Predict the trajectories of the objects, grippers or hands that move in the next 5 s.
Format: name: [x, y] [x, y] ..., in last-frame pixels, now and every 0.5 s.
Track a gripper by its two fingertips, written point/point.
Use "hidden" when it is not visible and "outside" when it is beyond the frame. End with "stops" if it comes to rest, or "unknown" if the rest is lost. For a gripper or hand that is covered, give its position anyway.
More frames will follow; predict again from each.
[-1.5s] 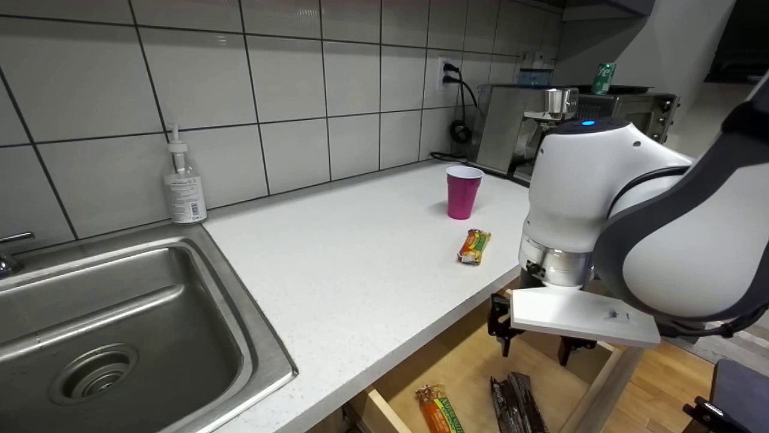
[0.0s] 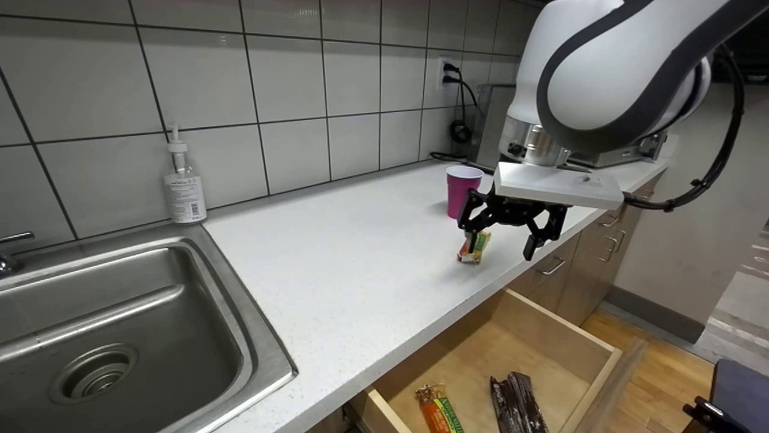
green and orange granola bar: [473, 247] [473, 247] [473, 247] [473, 247] [473, 247] [473, 247] [472, 248] [471, 248] [476, 251] [501, 259] [525, 269]
gripper: [524, 257]/[472, 252] [502, 242]/[454, 238] [496, 241]/[451, 238] [497, 242]/[453, 239] [497, 245]/[454, 243] [492, 248]/[455, 246] [482, 251]/[463, 250] [479, 252]/[460, 251] [482, 254]/[462, 254] [508, 263]/[486, 263] [534, 271]/[512, 274]

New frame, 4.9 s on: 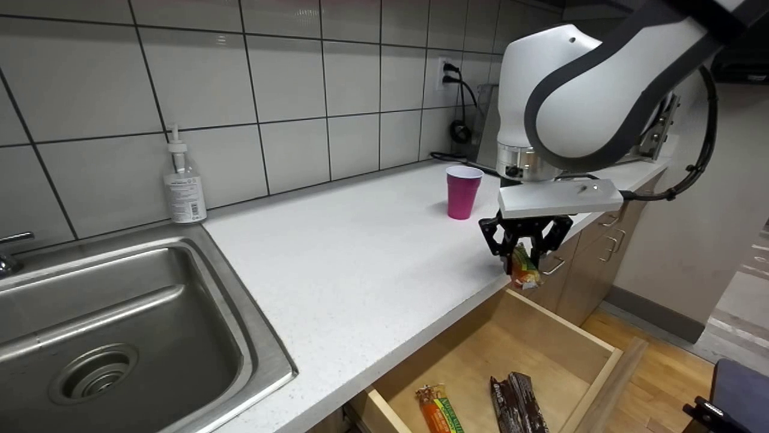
green and orange granola bar: [523, 266] [541, 286] [558, 307] [567, 322] [565, 331] [560, 341] [556, 352] [544, 368] [547, 384] stops
gripper: [531, 269]/[509, 272] [551, 289]/[527, 293] [564, 305]/[540, 310] [573, 319]/[548, 325] [570, 327]/[545, 333] [568, 337]/[543, 342] [564, 350]/[538, 354] [561, 355]/[533, 359] [572, 346]/[516, 353] [568, 335]/[511, 340] [564, 309]/[507, 314]

